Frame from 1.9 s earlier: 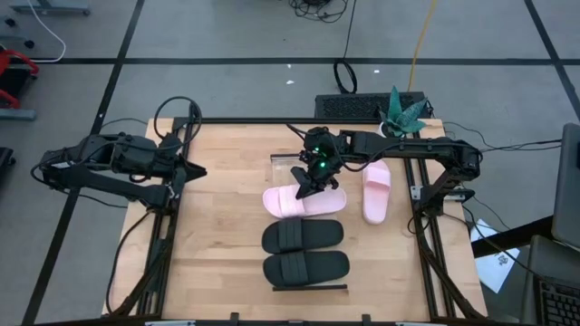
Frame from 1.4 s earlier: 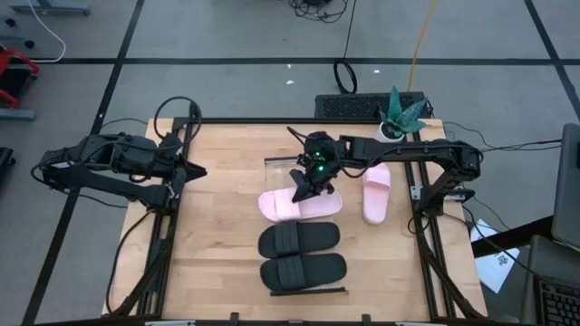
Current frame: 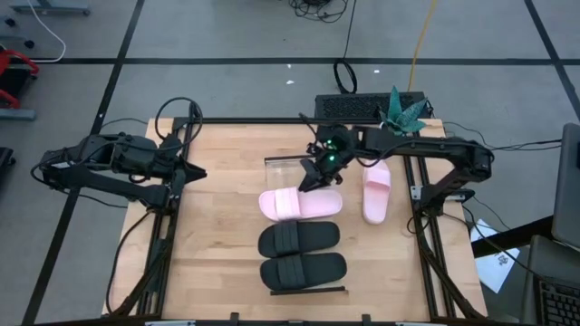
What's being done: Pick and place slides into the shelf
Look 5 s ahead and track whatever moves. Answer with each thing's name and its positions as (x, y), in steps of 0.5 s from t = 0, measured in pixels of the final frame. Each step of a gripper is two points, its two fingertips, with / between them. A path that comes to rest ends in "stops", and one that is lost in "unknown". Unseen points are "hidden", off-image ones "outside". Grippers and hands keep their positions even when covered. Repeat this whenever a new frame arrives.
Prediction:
robot's right gripper: (299, 190)/(303, 191) (345, 179)/(350, 179) (381, 174)/(386, 170) (383, 190)/(387, 186) (379, 179)/(383, 175) (379, 173)/(383, 170) (375, 174)/(377, 170) (374, 176)/(374, 171) (372, 178)/(372, 173) (371, 174)/(371, 169) (372, 172)/(373, 167)

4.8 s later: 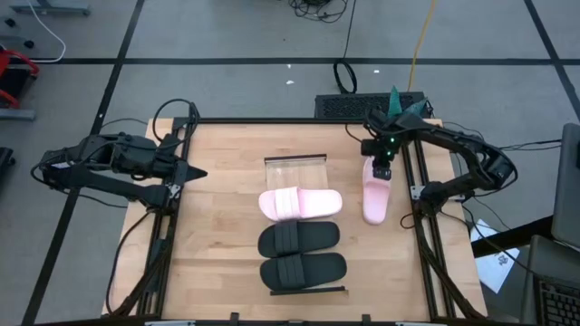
robot's right gripper: (372, 171)/(373, 166) (375, 177)/(375, 173) (376, 175)/(377, 170) (376, 169)/(377, 165) (374, 170)/(375, 166) (374, 174)/(375, 170) (374, 176)/(375, 172) (372, 175)/(373, 171) (371, 177)/(372, 174) (372, 180)/(373, 176) (371, 183)/(372, 180)

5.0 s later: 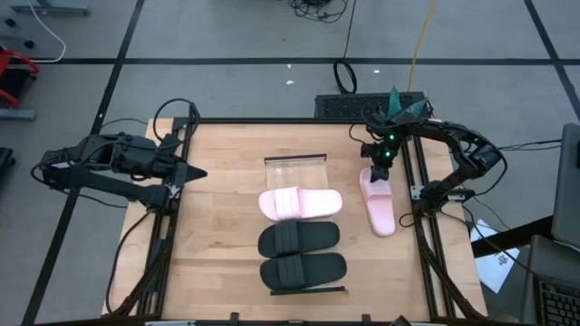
pink slide sandal: (378, 201) (378, 201) (379, 204) (379, 208) (380, 210) (380, 212) stops
robot's right gripper: (371, 183)/(372, 180) (373, 182)/(373, 179) (373, 187)/(373, 184) (375, 189)/(375, 186) (374, 189)/(375, 186) (374, 193)/(374, 190) (377, 196)/(377, 193) (378, 196)/(378, 196) (377, 194)/(377, 193) stops

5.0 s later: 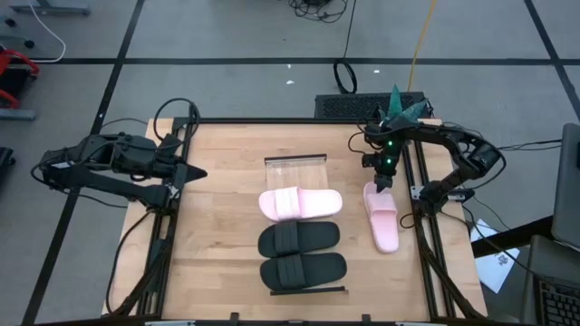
pink slide sandal: (382, 216) (382, 216) (382, 216) (382, 217) (382, 219) (382, 222) (383, 225) (385, 221) (384, 212) (382, 195) (377, 180)
robot's right gripper: (378, 193)/(379, 191) (377, 196)/(377, 191) (381, 198)/(381, 193) (382, 201)/(382, 196) (383, 203)/(383, 199) (383, 206)/(383, 202) (389, 207)/(389, 207) (391, 202)/(391, 202) (391, 194)/(391, 194) (389, 181)/(389, 181) (384, 165)/(384, 165)

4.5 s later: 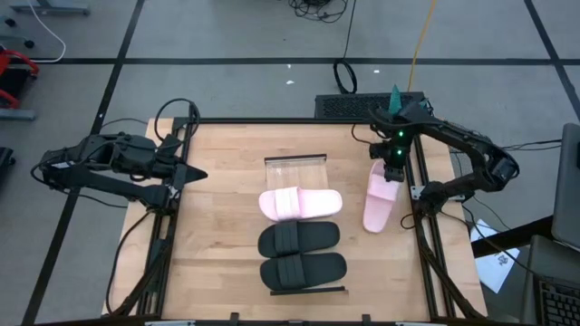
pink slide sandal: (382, 195) (377, 180) (372, 165) (368, 148) (367, 125) (361, 113) (340, 101) (318, 95) (309, 113) (298, 134) (294, 136)
robot's left gripper: (207, 174)/(209, 175) (212, 170)/(213, 171) (213, 170)/(215, 171) (217, 172)/(219, 173) (218, 172)/(219, 173) (225, 165)/(226, 166) (260, 151)/(260, 155) (270, 129)/(272, 134) (259, 110)/(262, 115) (266, 114)/(267, 118) (268, 103)/(270, 110)
robot's right gripper: (389, 181)/(389, 181) (384, 165)/(384, 165) (382, 158)/(382, 158) (377, 143)/(377, 143) (380, 118)/(380, 118) (378, 113)/(378, 113) (359, 98)/(359, 98) (343, 84)/(343, 84) (329, 105)/(329, 105) (313, 126)/(313, 126) (311, 125)/(311, 125)

